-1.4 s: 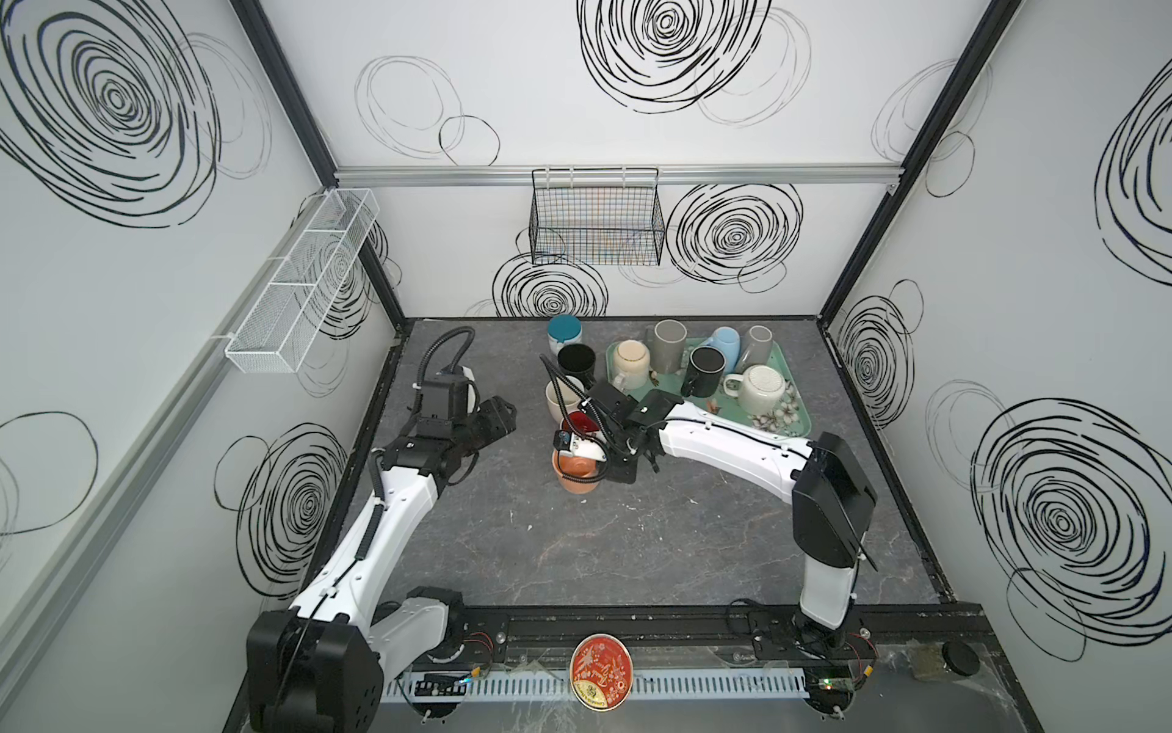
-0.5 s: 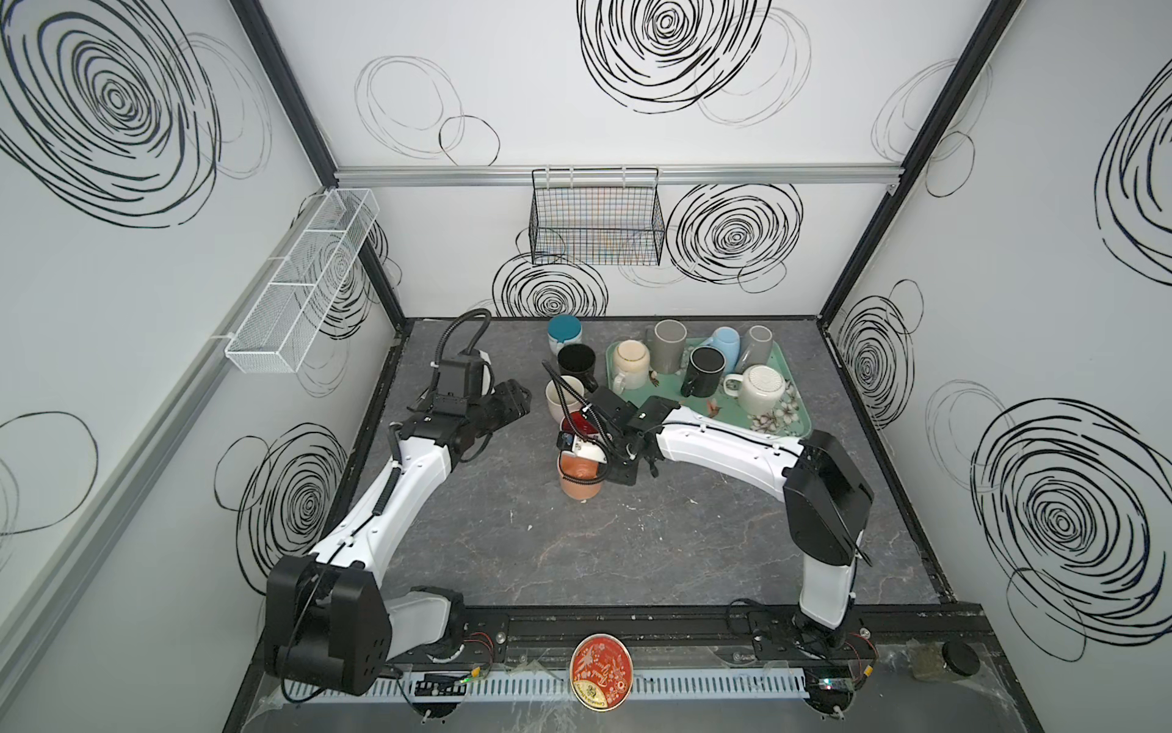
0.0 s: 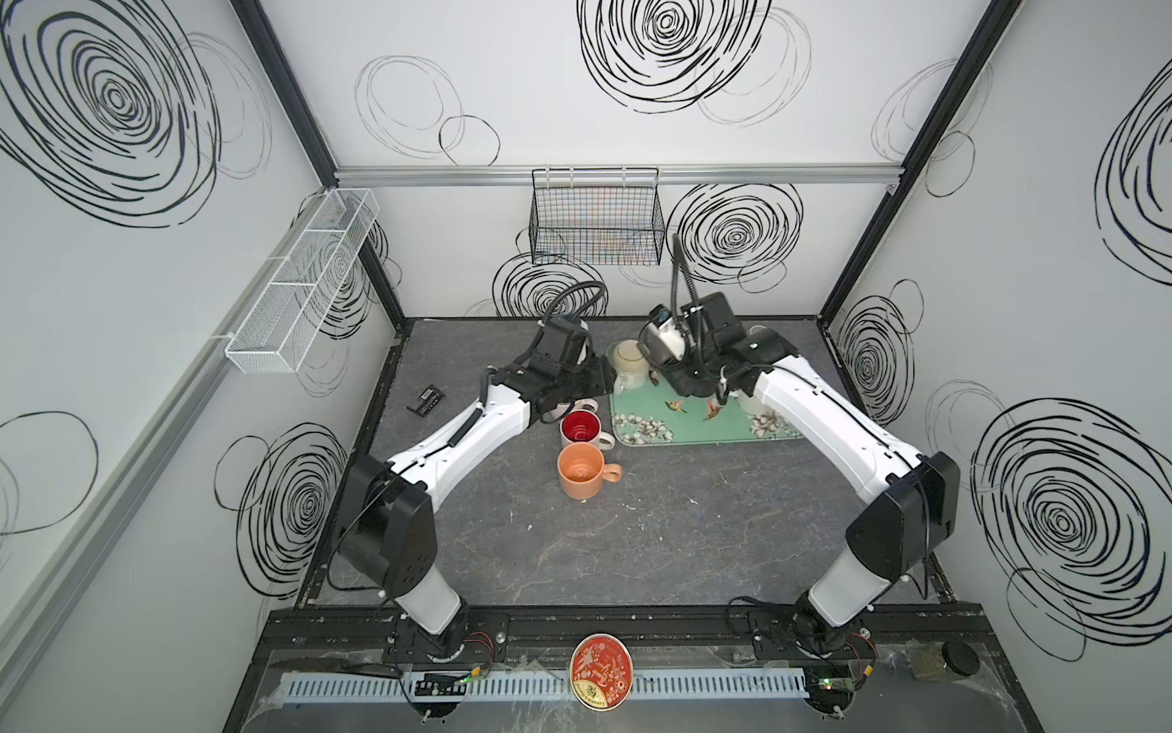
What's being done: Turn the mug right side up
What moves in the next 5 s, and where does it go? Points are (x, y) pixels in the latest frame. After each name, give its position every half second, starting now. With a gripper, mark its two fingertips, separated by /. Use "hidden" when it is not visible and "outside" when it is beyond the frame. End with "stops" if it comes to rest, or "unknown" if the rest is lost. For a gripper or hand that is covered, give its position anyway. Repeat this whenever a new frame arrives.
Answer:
large white mug: hidden hidden hidden (739, 414) (733, 407) (734, 408) (733, 406) (732, 404) (729, 400) (711, 348) (622, 286)
robot's left gripper: (591, 380)/(614, 375) (689, 402)/(713, 405) (678, 426)/(702, 430) (679, 422)/(702, 427) (690, 415)/(712, 435) (702, 406)/(720, 428) (705, 408)/(717, 421) (710, 417)/(713, 421) (707, 416)/(711, 420) (697, 364)/(702, 368) (614, 318)/(620, 318)
robot's right gripper: (663, 375)/(684, 355) (761, 354)/(792, 359) (748, 361)/(778, 366) (723, 391)/(751, 391) (733, 367)/(762, 370) (749, 399)/(777, 408) (741, 408)/(762, 416) (737, 411)/(758, 418) (751, 368)/(770, 379) (754, 326)/(765, 336) (740, 303)/(746, 311)

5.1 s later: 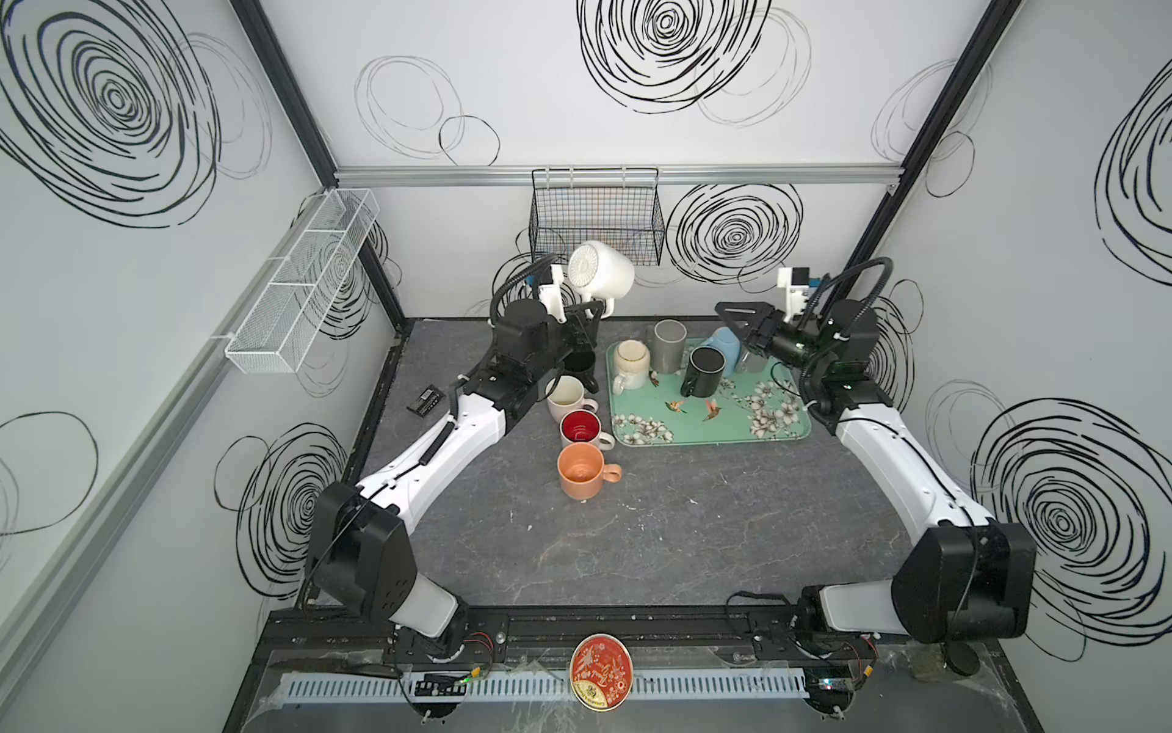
large white mug: (601, 273) (625, 252) (650, 231) (655, 230) (659, 233) (672, 235) (679, 249) (657, 290) (571, 425) (585, 491) (589, 516)
robot's left gripper: (598, 306)/(603, 306) (604, 269)/(607, 268) (645, 270)/(648, 269) (650, 271)/(653, 270) (655, 274)/(658, 273) (665, 278)/(668, 277) (664, 294)/(674, 294) (596, 311)/(610, 309) (542, 340)/(557, 332) (539, 350)/(555, 340) (540, 361)/(556, 351)
robot's right gripper: (717, 307)/(722, 314) (647, 305)/(649, 309) (647, 280)/(646, 283) (656, 274)/(655, 277) (662, 271)/(662, 274) (670, 271)/(669, 272) (676, 284)/(676, 285) (665, 317)/(668, 317) (601, 432)/(602, 426) (618, 501)/(619, 495) (620, 512)/(621, 506)

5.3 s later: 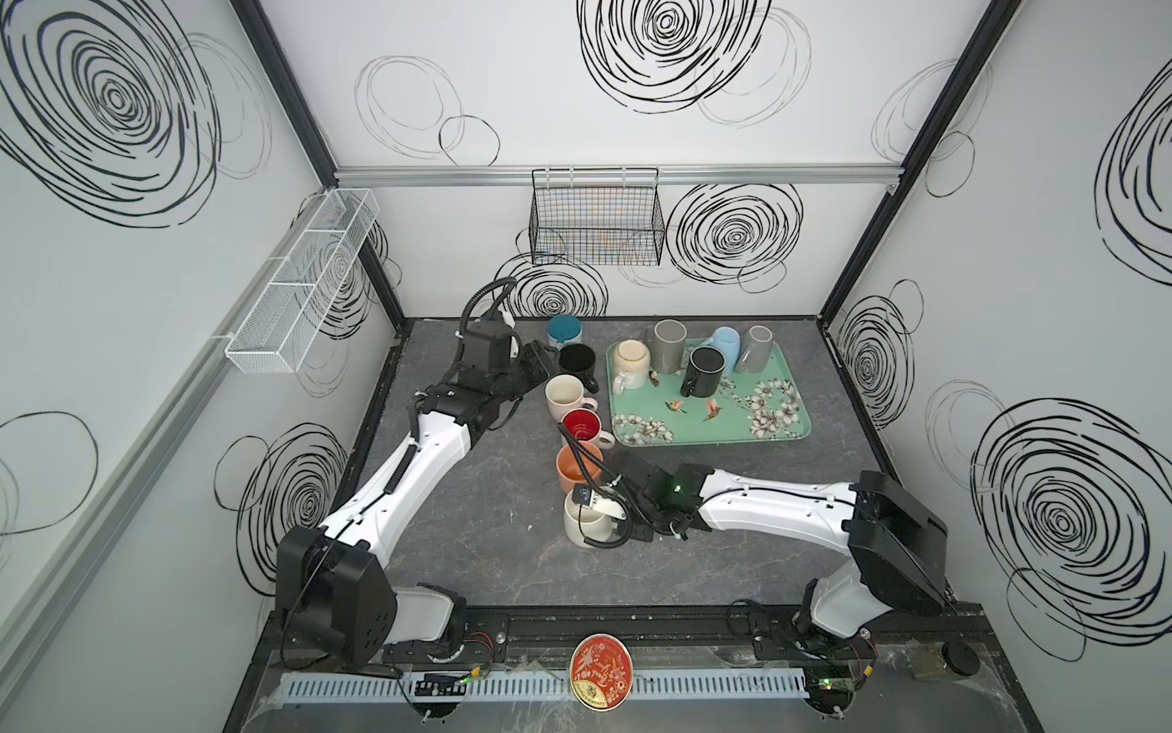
black mug with pale base ring: (703, 372) (703, 372) (703, 372) (703, 372) (701, 373) (696, 381) (689, 394) stops
robot's left gripper: (543, 363)/(558, 353) (551, 369)/(568, 359) (582, 360)/(602, 353) (657, 382)/(678, 382) (658, 393)/(680, 394) (656, 394)/(678, 396) (654, 389)/(678, 403) (666, 398)/(685, 419) (672, 404)/(684, 416) (668, 404)/(681, 416) (656, 374)/(674, 392)
robot's right gripper: (617, 513)/(618, 508) (609, 516)/(615, 492) (646, 414)/(669, 396) (719, 336)/(748, 341) (697, 345)/(723, 349) (693, 361)/(714, 361) (700, 367)/(723, 369) (720, 395)/(742, 403) (715, 397)/(734, 407) stops

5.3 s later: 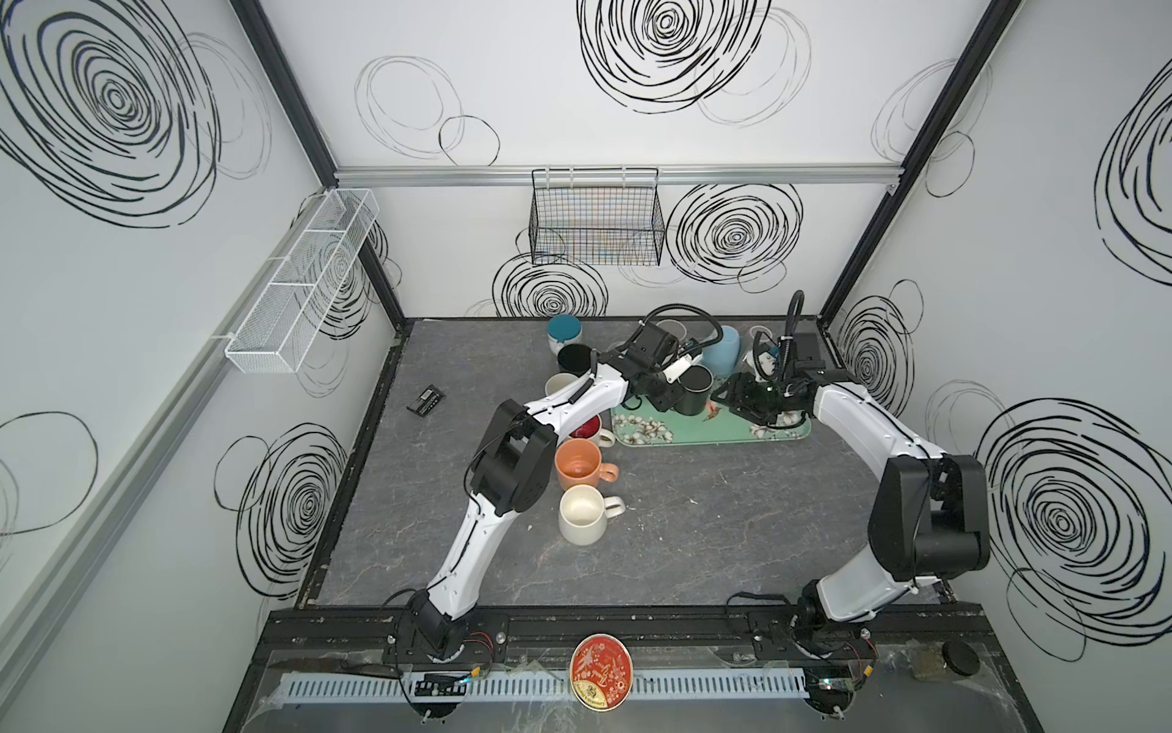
black mug with pale base ring: (690, 390) (694, 392) (703, 398) (702, 388) (680, 361) (668, 327) (671, 301) (674, 295) (657, 288) (598, 292) (542, 324)
robot's left gripper: (669, 382)/(683, 397) (679, 392)/(687, 401) (689, 402)/(693, 406) (686, 402)/(691, 406) (669, 379)/(675, 380) (658, 336)/(663, 334) (666, 321)/(669, 317) (670, 315)/(672, 311) (658, 311)/(661, 307) (572, 322)/(580, 311) (493, 359)/(502, 346)
robot's right gripper: (712, 397)/(730, 408) (711, 402)/(728, 412) (713, 405)/(730, 416) (719, 370)/(732, 382) (718, 375)/(727, 391) (705, 354)/(709, 372) (683, 325)/(684, 343) (678, 316)/(678, 330) (667, 308)/(668, 312) (611, 306)/(614, 307) (554, 338)/(558, 336)

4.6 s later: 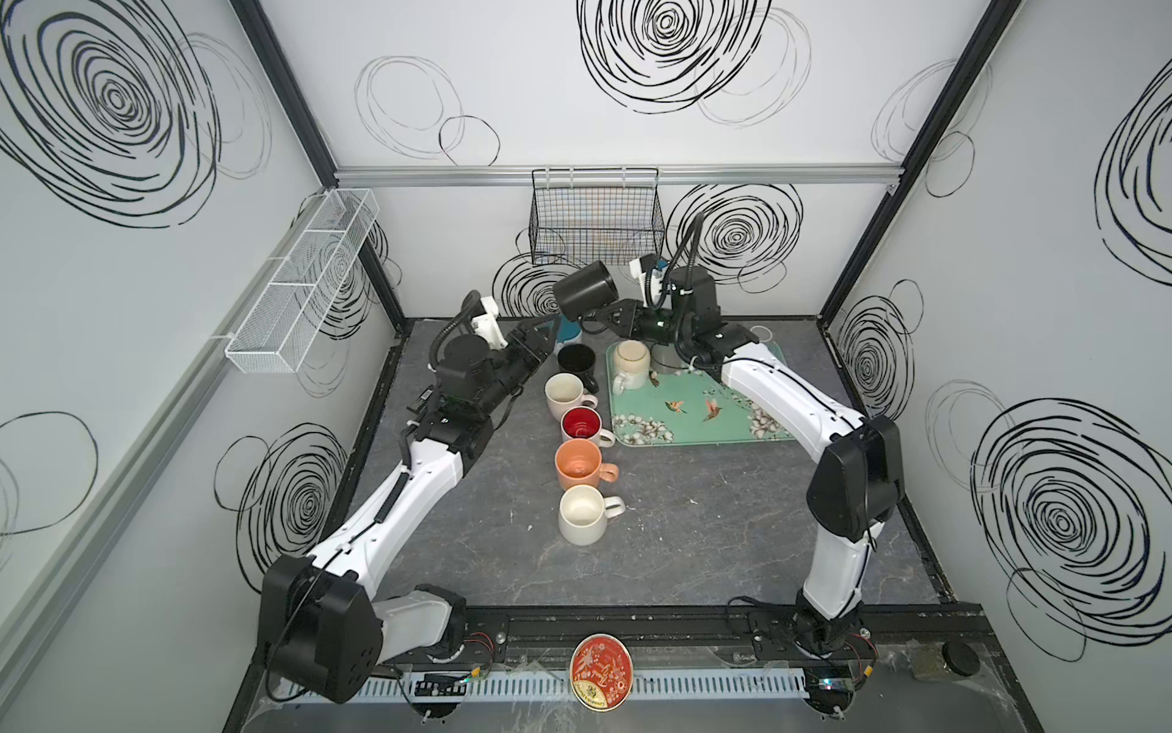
black mug with pale base ring: (586, 293) (531, 331) (503, 373) (496, 378) (499, 366) (501, 369) (505, 377) (512, 386) (521, 387) (521, 379) (526, 373)
robot's left gripper: (551, 329)/(559, 318) (485, 364)/(496, 349) (475, 387)/(487, 371) (480, 395)/(490, 380) (481, 403)/(491, 387) (475, 404)/(484, 387) (482, 403)/(491, 387) (484, 398)/(492, 383) (465, 394)/(476, 379) (476, 411)/(487, 398) (484, 408)/(492, 399)
robot's right gripper: (598, 313)/(601, 314) (546, 345)/(550, 343) (516, 387)/(520, 384) (520, 396)/(524, 393) (522, 375)/(525, 371) (519, 381)/(522, 377) (518, 393)/(523, 390) (522, 406)/(527, 404) (528, 400)/(533, 399) (528, 401)/(539, 398) (510, 389)/(527, 384)

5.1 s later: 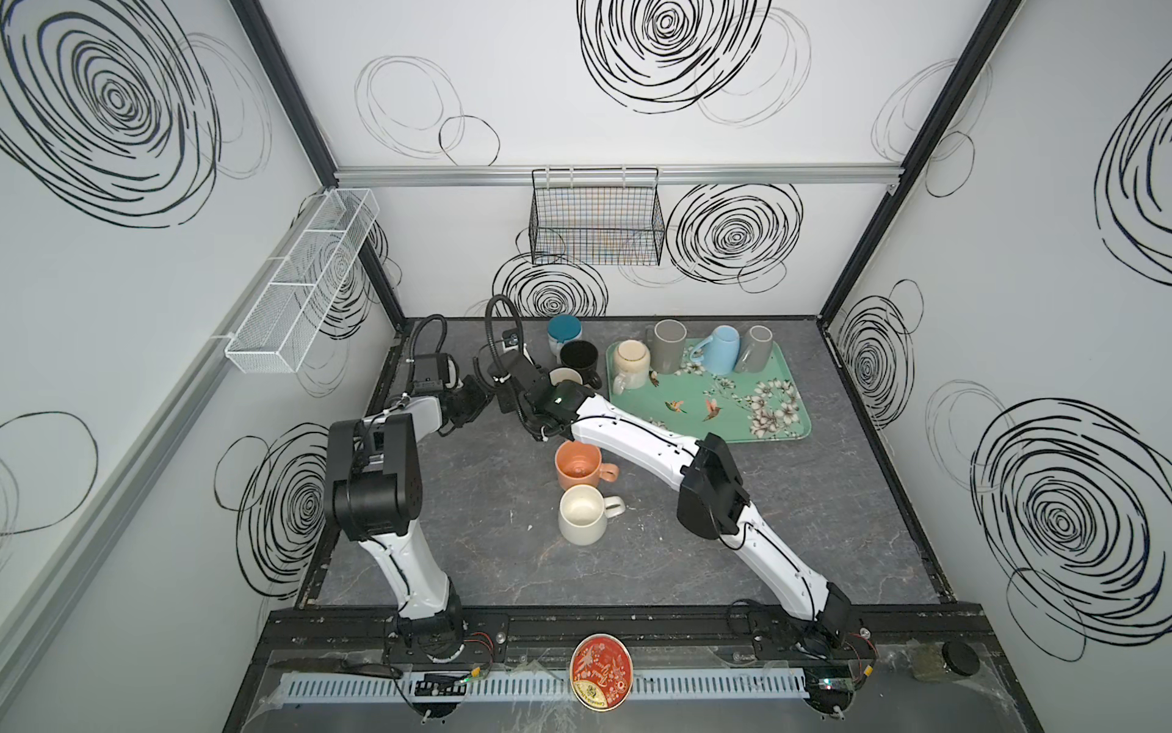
small grey mug: (756, 348) (756, 348) (756, 348) (756, 348) (755, 354) (753, 372) (748, 391) (738, 407) (736, 412) (733, 409) (723, 397)
robot's left gripper: (488, 402)/(495, 395) (517, 383)/(524, 377) (507, 375)/(517, 368) (580, 373)/(593, 370) (620, 395)/(635, 394) (624, 392)/(638, 391) (668, 402)/(684, 405) (712, 428)/(734, 441) (700, 418)/(720, 428) (708, 416)/(726, 426) (708, 410)/(713, 412)
robot's right gripper: (506, 378)/(524, 373) (586, 317)/(609, 317) (709, 321)/(733, 327) (751, 326)/(780, 336) (753, 319)/(778, 327) (752, 331)/(769, 336) (750, 365)/(766, 373) (736, 381)/(752, 393) stops

